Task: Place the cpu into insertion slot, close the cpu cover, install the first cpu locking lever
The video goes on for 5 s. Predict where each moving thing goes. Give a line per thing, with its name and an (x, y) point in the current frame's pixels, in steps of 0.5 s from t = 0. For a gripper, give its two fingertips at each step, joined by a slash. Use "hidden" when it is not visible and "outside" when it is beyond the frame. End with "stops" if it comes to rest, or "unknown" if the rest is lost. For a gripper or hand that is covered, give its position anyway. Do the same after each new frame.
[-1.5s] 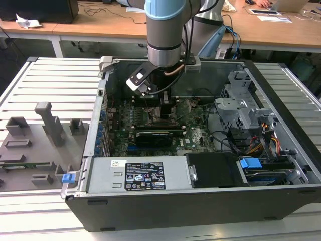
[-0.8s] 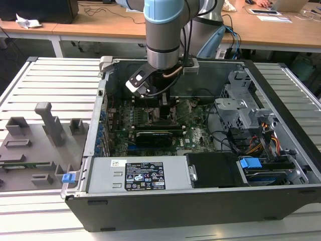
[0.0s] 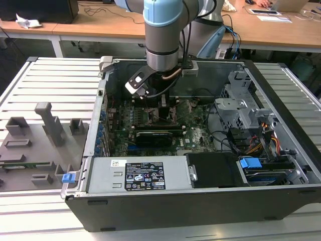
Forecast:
gripper: (163, 122)/(162, 112) (162, 123)/(161, 112) (162, 123)/(161, 113) (162, 123)/(161, 113) (162, 124)/(161, 112) (163, 123)/(161, 111) (163, 120)/(162, 108) (163, 117)/(162, 112) (163, 115)/(162, 114) stops

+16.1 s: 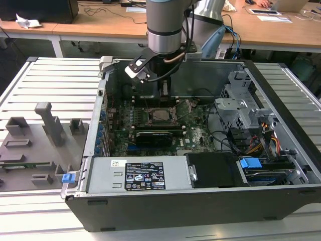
gripper: (163, 107)/(163, 106) (164, 105)/(163, 103) (167, 104)/(167, 103) (175, 104)/(175, 103) (180, 104)/(180, 103) (184, 105)/(184, 104) (190, 105)/(190, 104) (193, 105)/(193, 103) (196, 105)/(195, 104) (197, 106)/(197, 105) (197, 107)/(197, 106)

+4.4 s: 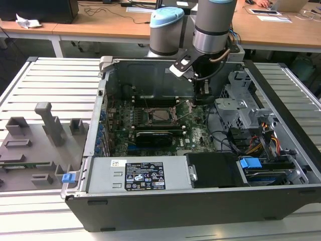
metal cpu socket cover: (182, 110) (182, 110) (182, 110) (181, 110) (181, 110) (179, 109) (177, 108) (174, 108) (172, 108) (167, 111) (162, 114)
gripper: (197, 106)/(197, 104) (197, 107)/(197, 106) (197, 108)/(196, 107) (195, 108)/(195, 107) (194, 108)/(194, 106) (192, 108)/(192, 106) (189, 108)/(189, 106) (185, 108)/(185, 107) (181, 108)/(181, 107) (174, 109)/(174, 108) (169, 111)/(169, 110)

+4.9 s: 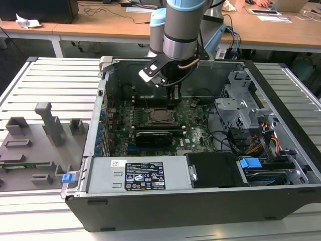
gripper: (170, 111)/(169, 110) (167, 111)/(167, 110) (164, 111)/(164, 110) (162, 111)/(162, 110) (160, 111)/(160, 110) (160, 109)/(160, 108) (161, 102)/(161, 100) stops

